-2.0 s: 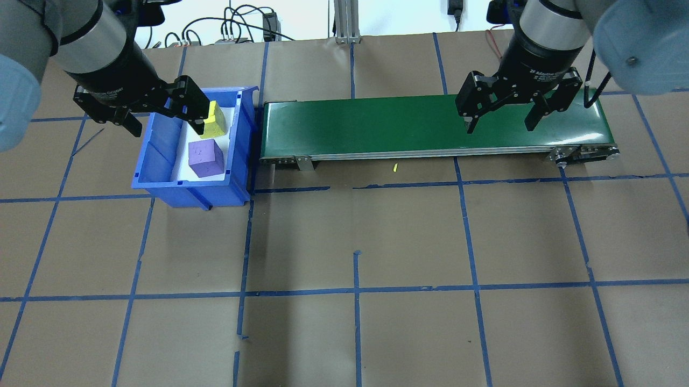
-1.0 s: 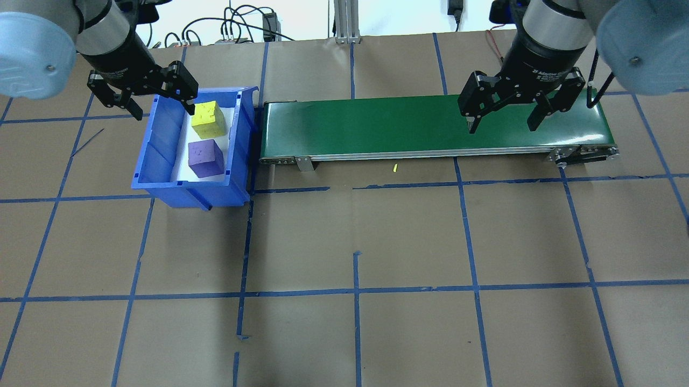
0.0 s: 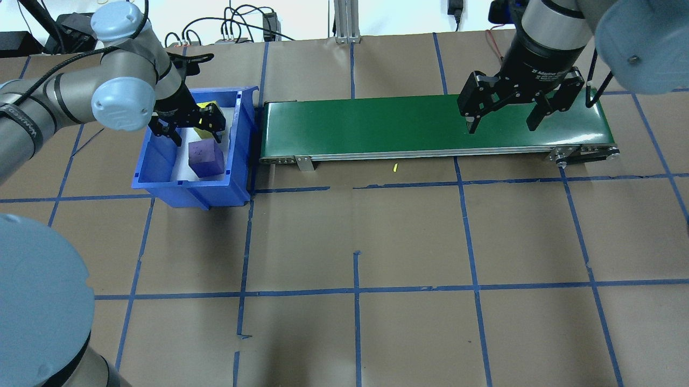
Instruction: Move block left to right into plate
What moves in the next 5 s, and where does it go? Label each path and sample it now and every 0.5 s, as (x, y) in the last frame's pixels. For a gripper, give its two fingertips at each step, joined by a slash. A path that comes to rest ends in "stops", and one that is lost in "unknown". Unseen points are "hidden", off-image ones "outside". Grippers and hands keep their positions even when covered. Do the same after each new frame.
purple block: (206, 158) (205, 156) (186, 117) (200, 83) (250, 96) (281, 111) (295, 118) (310, 117) (324, 116) (338, 116) (353, 115)
left gripper: (179, 144)/(220, 141) (184, 151)/(217, 151) (167, 112)/(200, 115) (180, 78)/(216, 81) (231, 91)/(264, 95) (260, 106)/(293, 109) (238, 98)/(280, 98) (197, 85)/(242, 83) (179, 101)/(221, 97) (181, 111)/(219, 108) (183, 108)/(217, 109)
right gripper: (472, 132)/(532, 129) (471, 132)/(531, 130) (470, 132)/(530, 130) (472, 133)/(533, 129) (473, 130)/(534, 126) (470, 123)/(529, 118) (444, 102)/(498, 101) (413, 91)/(460, 99) (397, 98)/(441, 112) (393, 102)/(434, 118) (392, 104)/(432, 122)

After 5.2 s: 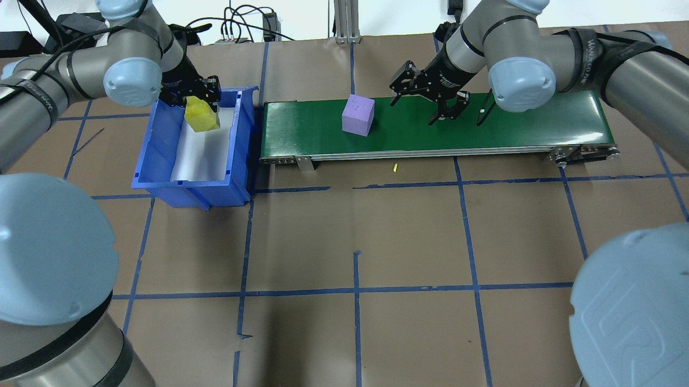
purple block: (358, 115) (372, 114) (386, 114) (399, 113) (413, 111) (446, 101) (610, 110) hidden hidden hidden hidden
yellow block: (201, 113) (194, 104) (227, 104) (260, 106) (276, 109) (284, 115) (291, 120) (304, 119) (317, 119) (330, 118) (344, 118)
left gripper: (184, 106)/(216, 110) (175, 96)/(212, 102) (207, 95)/(244, 101) (241, 98)/(276, 104) (258, 102)/(290, 107) (268, 107)/(298, 112) (266, 113)/(305, 113) (248, 100)/(295, 97) (188, 106)/(246, 100) (131, 126)/(197, 121) (123, 132)/(189, 126)
right gripper: (392, 104)/(431, 124) (389, 102)/(426, 122) (387, 101)/(424, 121) (388, 101)/(425, 119) (393, 100)/(430, 113) (430, 99)/(464, 93) (586, 112)/(623, 96) outside outside outside (653, 131)/(688, 129)

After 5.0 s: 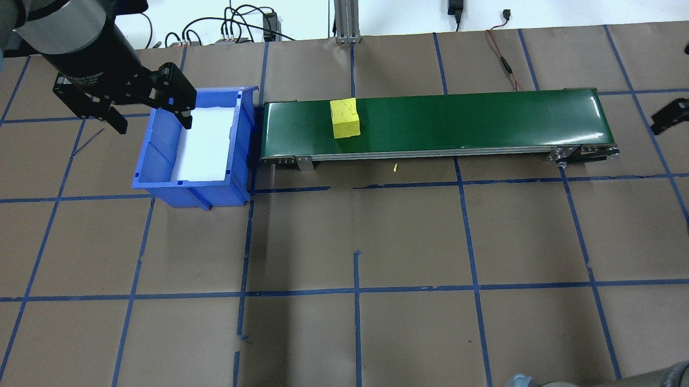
yellow block: (344, 118) (359, 117) (372, 117) (387, 116) (401, 116) (416, 115) (430, 115) (444, 115) (459, 115) (564, 125) (679, 137)
right gripper: (653, 131)/(688, 129) (522, 97)/(564, 101) (474, 78)/(513, 92) (457, 82)/(493, 98) (448, 86)/(483, 104) (439, 89)/(474, 105) (431, 96)/(466, 110) (431, 106)/(466, 119) (440, 119)/(474, 125) outside outside

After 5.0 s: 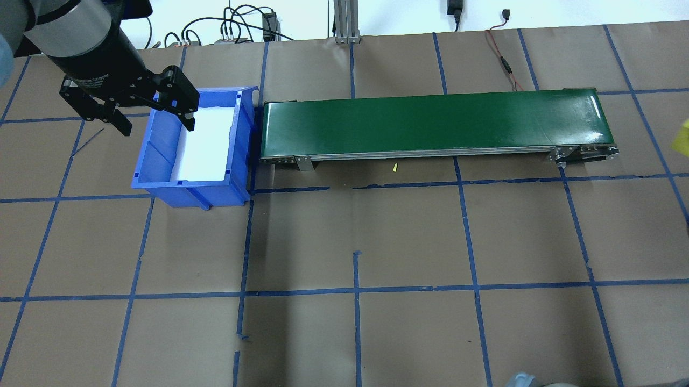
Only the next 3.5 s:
right gripper: outside outside outside outside outside outside (474, 117)/(532, 118) (445, 115)/(504, 119)

